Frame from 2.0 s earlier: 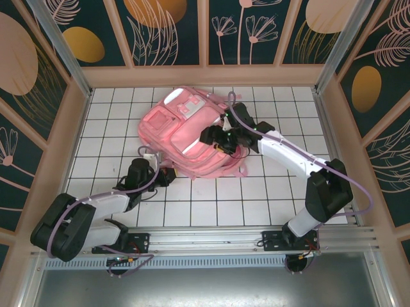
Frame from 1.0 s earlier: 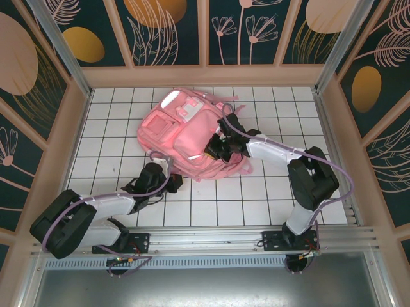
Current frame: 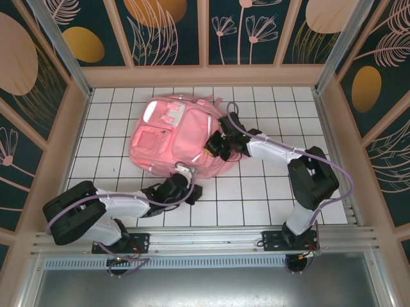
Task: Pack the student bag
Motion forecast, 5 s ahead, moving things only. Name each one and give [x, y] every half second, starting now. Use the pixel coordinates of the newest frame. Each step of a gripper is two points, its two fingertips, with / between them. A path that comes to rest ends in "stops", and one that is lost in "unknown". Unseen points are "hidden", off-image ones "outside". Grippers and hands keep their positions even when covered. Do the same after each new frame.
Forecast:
pink backpack: [184, 136] [183, 136] [184, 136] [185, 134] [187, 130] [187, 127] stops
robot's left gripper: [197, 187]/[201, 188] [186, 177]/[200, 181] [153, 167]/[168, 158] [152, 168]/[165, 157] [150, 171]/[161, 160] [152, 174]/[162, 162] [164, 175]/[172, 164] [170, 167]/[171, 166] [171, 167]/[171, 167] [170, 166]/[170, 166] [171, 160]/[171, 160]
robot's right gripper: [206, 150]/[206, 150] [210, 135]/[222, 140] [185, 189]/[197, 186] [181, 190]/[193, 188] [183, 171]/[191, 172] [200, 168]/[200, 168] [219, 167]/[222, 169] [208, 159]/[212, 162] [195, 160]/[203, 164] [206, 174]/[207, 174] [212, 166]/[221, 171]

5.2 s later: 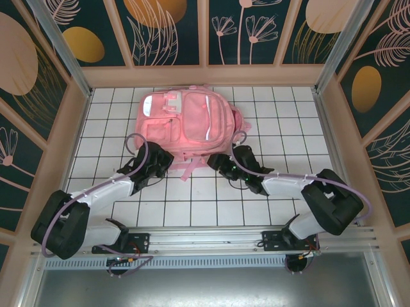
robot's right gripper: [208, 160]/[216, 166] [200, 159]/[204, 166] [200, 159]/[205, 165] [197, 164]/[208, 158] [205, 168]/[212, 157] [202, 158]/[204, 154] [213, 147]/[213, 147] [202, 163]/[209, 158] [198, 167]/[205, 157] [201, 162]/[204, 159] [203, 159]/[203, 159]

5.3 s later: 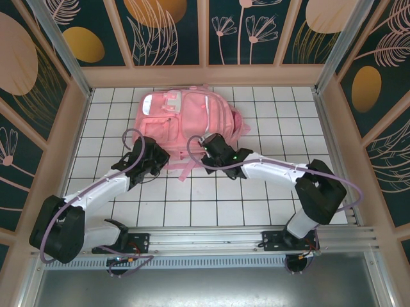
robot's left gripper: [166, 156]/[166, 156] [165, 157]/[165, 157] [165, 158]/[165, 158] [165, 158]/[165, 158] [165, 158]/[165, 158] [163, 159]/[163, 158] [158, 160]/[158, 160] [153, 157]/[153, 157] [139, 142]/[154, 130] [137, 167]/[151, 152] [152, 171]/[159, 161]
robot's right gripper: [209, 157]/[209, 157] [210, 164]/[210, 164] [206, 165]/[206, 165] [202, 163]/[206, 162] [199, 162]/[203, 162] [204, 163]/[204, 163] [222, 159]/[222, 159] [229, 153]/[230, 153] [199, 179]/[199, 179] [169, 179]/[169, 178] [169, 181]/[170, 181]

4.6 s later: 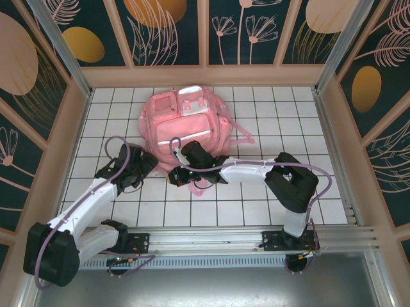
pink backpack: [186, 132] [186, 133] [186, 133] [185, 134] [184, 134] [184, 133] [190, 130] [195, 130] stops
robot's left gripper: [140, 175]/[153, 161] [154, 170]/[160, 161] [158, 165]/[158, 165] [156, 164]/[156, 164] [152, 161]/[152, 161] [148, 158]/[148, 158] [147, 150]/[158, 143] [139, 142]/[153, 131] [148, 174]/[157, 163] [153, 162]/[154, 161] [154, 161]/[154, 161]
robot's right gripper: [169, 179]/[170, 179] [169, 181]/[170, 181] [171, 182]/[171, 182] [183, 181]/[183, 181] [203, 174]/[203, 174] [227, 158]/[227, 158] [207, 173]/[207, 173] [178, 175]/[179, 175] [173, 173]/[173, 173] [174, 174]/[174, 174] [188, 175]/[188, 175]

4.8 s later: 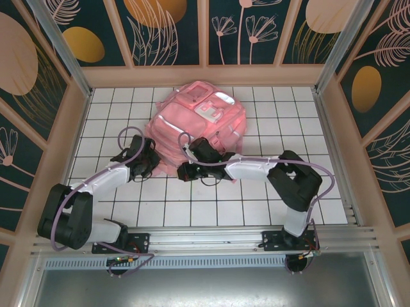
pink backpack: [195, 129] [195, 129] [195, 128] [196, 129] [206, 136] [210, 138] stops
robot's left gripper: [154, 161]/[154, 161] [154, 160]/[154, 160] [153, 160]/[153, 160] [156, 161]/[156, 161] [194, 179]/[196, 179] [216, 181]/[219, 182] [205, 175]/[226, 184] [136, 143]/[161, 141] [103, 143]/[127, 137] [107, 148]/[129, 144] [109, 139]/[132, 135]
robot's right gripper: [179, 175]/[179, 175] [206, 170]/[206, 170] [223, 162]/[223, 162] [215, 159]/[230, 159] [252, 138]/[267, 144] [259, 137]/[273, 144] [254, 133]/[273, 141] [274, 120]/[297, 127] [284, 128]/[307, 134] [282, 146]/[303, 151] [277, 135]/[299, 139]

